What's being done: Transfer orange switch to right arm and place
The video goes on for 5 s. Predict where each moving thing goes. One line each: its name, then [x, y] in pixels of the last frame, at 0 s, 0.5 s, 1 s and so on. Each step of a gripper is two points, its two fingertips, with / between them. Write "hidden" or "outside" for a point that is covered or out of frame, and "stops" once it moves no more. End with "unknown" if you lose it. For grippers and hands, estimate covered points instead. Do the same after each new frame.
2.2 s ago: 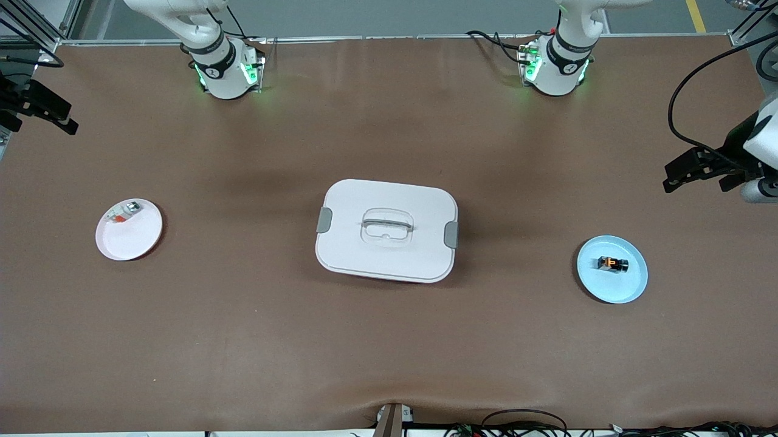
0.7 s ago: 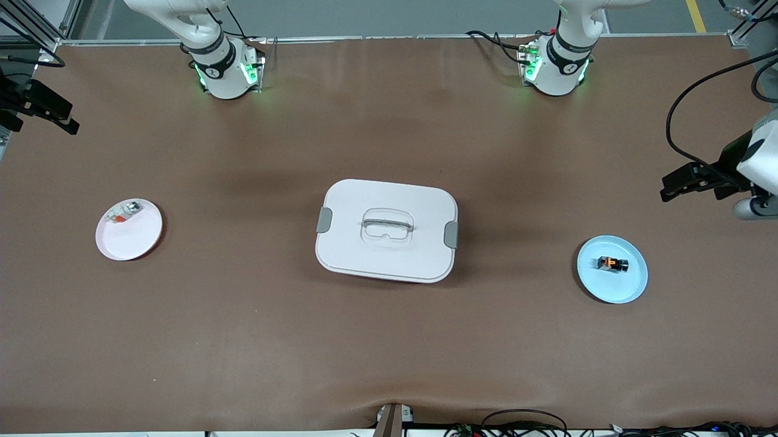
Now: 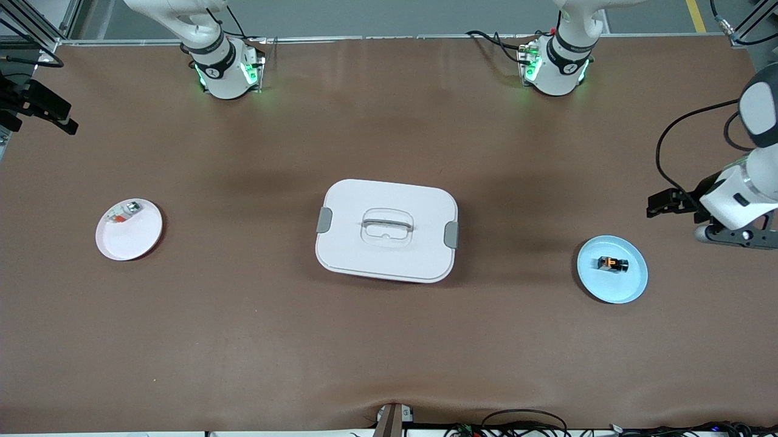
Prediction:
orange and black switch: [613, 263] [613, 263] [613, 263] [613, 263] [613, 263] [613, 263] [613, 263] [613, 263] [617, 263] [628, 254] [604, 230]
robot's left gripper: [651, 214]/[694, 219] [628, 227]/[668, 232] [612, 244]/[649, 248] [606, 256]/[641, 262] [601, 263]/[635, 269] [598, 263]/[631, 269] [595, 262]/[628, 267] [599, 263]/[624, 267] [604, 267]/[630, 271] [624, 259]/[652, 261] [602, 240]/[632, 240]

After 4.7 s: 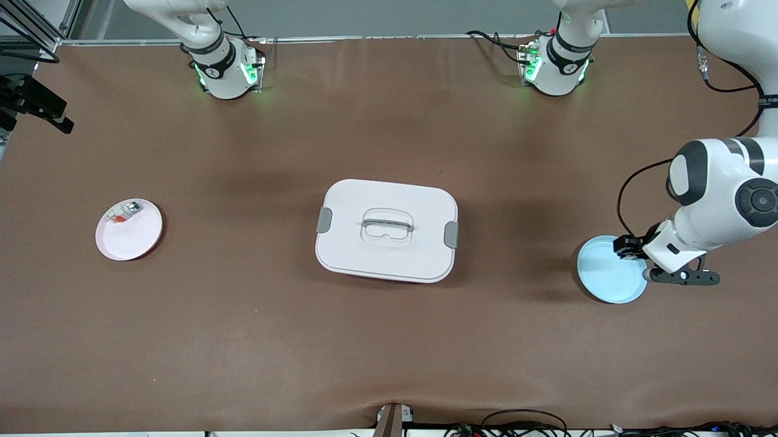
orange and black switch: [632, 249] [587, 218] [541, 187] [495, 164] [446, 163] [400, 164] [360, 172] [331, 179] [318, 166] stops
robot's left gripper: [620, 253]/[649, 255] [591, 223]/[622, 222] [523, 185]/[555, 181] [478, 162]/[509, 157] [433, 159]/[456, 142] [396, 173]/[408, 150] [351, 185]/[357, 157] [329, 194]/[332, 165] [313, 178]/[318, 150] stops
robot's right gripper: [16, 126]/[69, 129] [27, 140]/[79, 143] [39, 154]/[89, 157] [63, 179]/[109, 182] [69, 186]/[114, 188] [117, 187]/[152, 185] [172, 185]/[202, 174] [221, 173]/[247, 155] [285, 172]/[313, 155] [293, 176]/[321, 162] [298, 176]/[326, 163]

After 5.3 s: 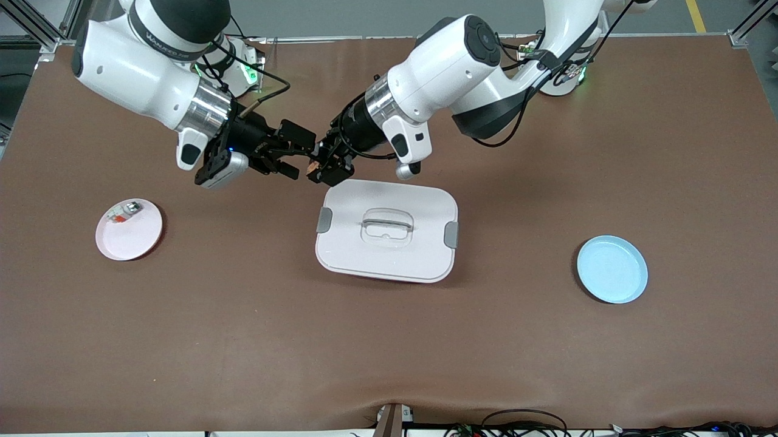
orange and black switch: [315, 164] [315, 164] [315, 164] [315, 164] [315, 164] [314, 164] [305, 176] [267, 189] [203, 200] [137, 201] [116, 205]
robot's left gripper: [312, 179]/[318, 151] [312, 179]/[318, 151] [312, 179]/[318, 151] [312, 179]/[318, 151] [312, 179]/[318, 151] [311, 179]/[317, 151] [317, 186]/[323, 149] [346, 188]/[350, 148] [377, 175]/[395, 142] [437, 169]/[467, 143] [515, 167]/[556, 152]
robot's right gripper: [300, 175]/[328, 161] [304, 171]/[332, 156] [311, 172]/[332, 160] [315, 180]/[337, 169] [324, 178]/[337, 170] [324, 178]/[337, 170] [316, 186]/[330, 178] [276, 203]/[290, 192] [200, 212]/[212, 197] [139, 212]/[147, 197] [118, 217]/[124, 203]

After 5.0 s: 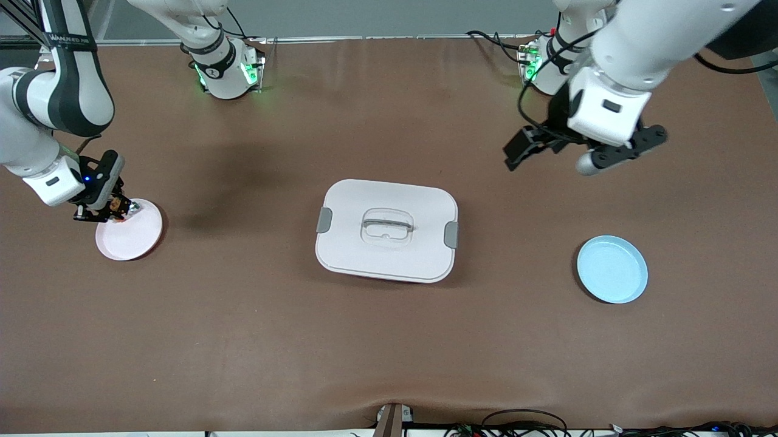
orange and black switch: [115, 205] [118, 210] [121, 215] [125, 221] [130, 226] [134, 230] stops
robot's left gripper: [512, 167]/[553, 151] [590, 183]/[636, 175] [626, 191]/[677, 183] [640, 193]/[690, 183] [649, 198]/[694, 188] [640, 201]/[687, 191] [645, 202]/[693, 193] [651, 201]/[698, 193] [657, 201]/[705, 194] stops
robot's right gripper: [119, 217]/[125, 203] [119, 221]/[124, 207] [120, 226]/[125, 213] [132, 229]/[136, 217] [136, 232]/[140, 219] [135, 236]/[139, 223] [137, 238]/[141, 225] [130, 246]/[138, 221] [119, 244]/[129, 213] [96, 226]/[117, 195] [79, 212]/[109, 184]

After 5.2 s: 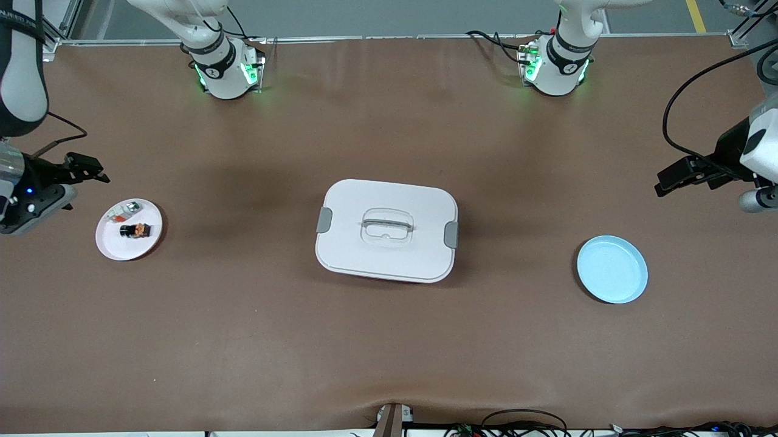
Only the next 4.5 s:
robot's left gripper: [659, 193]/[707, 186] [664, 188]/[713, 182] [663, 188]/[711, 182] [662, 188]/[710, 183] [667, 190]/[716, 184] [686, 197]/[736, 193] stops
robot's right gripper: [70, 204]/[105, 179] [53, 188]/[93, 174] [53, 182]/[97, 175] [50, 178]/[97, 177] [35, 170]/[82, 170] [35, 145]/[82, 145] [43, 138]/[90, 137] [53, 136]/[101, 136] [49, 139]/[99, 139] [44, 133]/[94, 134]

